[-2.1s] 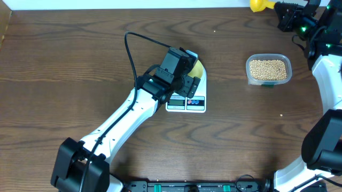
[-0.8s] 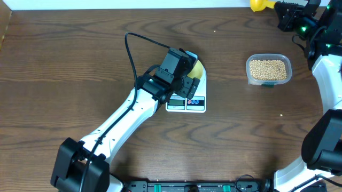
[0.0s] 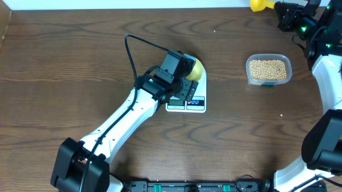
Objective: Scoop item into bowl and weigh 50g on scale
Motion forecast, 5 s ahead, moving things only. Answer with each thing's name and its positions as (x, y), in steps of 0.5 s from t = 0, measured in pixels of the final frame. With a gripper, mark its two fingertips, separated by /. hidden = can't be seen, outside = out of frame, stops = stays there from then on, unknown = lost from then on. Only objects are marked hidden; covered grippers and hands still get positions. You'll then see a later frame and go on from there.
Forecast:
robot's left gripper: (174, 77)/(194, 87) (173, 84)/(193, 93) (170, 89)/(190, 97) (169, 91)/(189, 99) (169, 94)/(188, 102) (170, 93)/(189, 100) (171, 90)/(190, 99) (172, 89)/(189, 99) (172, 89)/(189, 100) (173, 90)/(190, 102) (173, 91)/(190, 103)

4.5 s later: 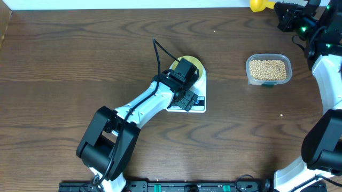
robot's left gripper: (173, 90)/(190, 102) (173, 91)/(190, 103) (173, 91)/(190, 102) (172, 90)/(188, 101) (172, 88)/(189, 100) (173, 89)/(189, 100) (173, 89)/(190, 101) (173, 90)/(190, 102) (173, 90)/(190, 102) (172, 87)/(190, 100) (169, 77)/(191, 92)

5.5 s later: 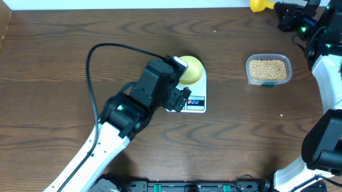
yellow measuring scoop: (261, 4) (261, 5) (260, 4) (259, 1) (266, 16) (279, 43) (290, 50) (283, 58) (280, 64) (277, 70) (275, 71)
robot's right gripper: (277, 5)/(277, 5) (276, 6)/(276, 6) (276, 6)/(276, 6) outside (285, 15)/(285, 15) (286, 34)/(286, 34) (291, 41)/(291, 41) (285, 47)/(285, 47) (280, 52)/(280, 52) (272, 64)/(272, 64) (265, 65)/(265, 65)

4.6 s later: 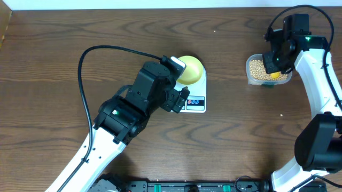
yellow measuring scoop: (276, 71) (274, 70) (272, 69) (273, 71) (276, 70) (282, 70) (286, 63) (288, 54) (289, 46) (283, 39) (259, 30)
robot's right gripper: (270, 65)/(270, 65) (267, 64)/(267, 64) (283, 66)/(283, 66) (283, 72)/(283, 72) (288, 70)/(288, 70) (299, 73)/(299, 73) (306, 69)/(306, 69) (308, 61)/(308, 61) (312, 55)/(312, 55) (304, 46)/(304, 46) (280, 35)/(280, 35)

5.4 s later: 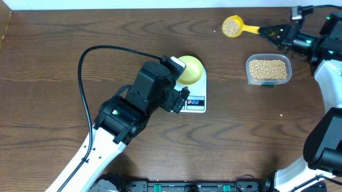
yellow measuring scoop: (238, 27) (211, 34) (203, 37) (197, 39) (197, 50) (196, 57) (193, 60) (192, 61) (192, 61) (192, 60) (191, 57)
robot's right gripper: (258, 31)/(258, 31) (231, 35)/(231, 35) (222, 37)/(222, 37) (216, 39)/(216, 39) (215, 49)/(215, 49) (209, 56)/(209, 56) (206, 59)/(206, 59) (205, 59)/(205, 59) stops

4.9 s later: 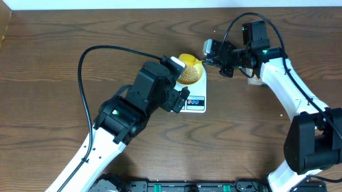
yellow measuring scoop: (191, 60) (190, 48) (200, 29) (215, 10) hidden hidden hidden (292, 40) hidden (279, 65) (278, 70)
robot's right gripper: (204, 61)/(204, 61) (203, 57)/(203, 57) (211, 31)/(211, 31) (244, 15)/(244, 15) (277, 16)/(277, 16) (282, 25)/(282, 25) (282, 30)/(282, 30) (294, 44)/(294, 44) (285, 51)/(285, 51) (283, 59)/(283, 59) (281, 65)/(281, 65)

